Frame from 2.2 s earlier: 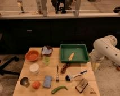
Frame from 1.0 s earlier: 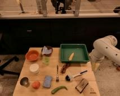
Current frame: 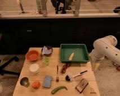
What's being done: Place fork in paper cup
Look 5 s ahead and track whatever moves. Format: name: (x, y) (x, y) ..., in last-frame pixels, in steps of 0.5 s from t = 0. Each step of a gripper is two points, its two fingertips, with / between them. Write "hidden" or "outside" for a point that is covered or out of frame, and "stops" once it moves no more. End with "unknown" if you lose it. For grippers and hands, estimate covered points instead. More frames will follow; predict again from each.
robot's right gripper: (92, 70)/(89, 56) (92, 70)/(89, 56) (94, 72)/(86, 58) (94, 70)/(81, 60) (90, 71)/(76, 64) (87, 74)/(73, 68) (87, 74)/(73, 68) (83, 74)/(69, 69) (77, 74)/(63, 71) (71, 74)/(57, 72) (67, 75)/(54, 73)

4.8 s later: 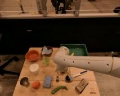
robot's right gripper: (68, 75)/(55, 73) (66, 75)/(53, 73) (64, 75)/(51, 73) (64, 75)/(51, 73) (61, 75)/(48, 74) (61, 75)/(49, 73) (62, 75)/(50, 72) (62, 76)/(50, 74) (63, 77)/(51, 75) (63, 77)/(51, 75) (61, 77)/(53, 76)

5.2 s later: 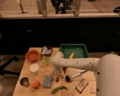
metal fork: (57, 74) (57, 74) (58, 74) (57, 74) (56, 74) (55, 73) (51, 71) (48, 70) (45, 68) (44, 68) (42, 67)
robot's right gripper: (59, 77)/(54, 76) (57, 76)/(56, 76) (57, 76)/(57, 76) (56, 76)/(56, 76) (55, 75)/(55, 75) (54, 74)/(54, 74) (52, 73)/(51, 73) (48, 71)/(47, 71) (45, 71)/(44, 71) (44, 71)/(43, 71) (41, 71)/(40, 71)

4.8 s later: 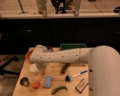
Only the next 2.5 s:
metal fork: (43, 67) (40, 66) (35, 66) (32, 65) (32, 64) (33, 64)
robot's right gripper: (43, 71)/(42, 71) (39, 70)/(38, 70) (34, 70)/(33, 70) (31, 70)/(30, 70) (31, 68)/(31, 69) (33, 68)/(32, 68)

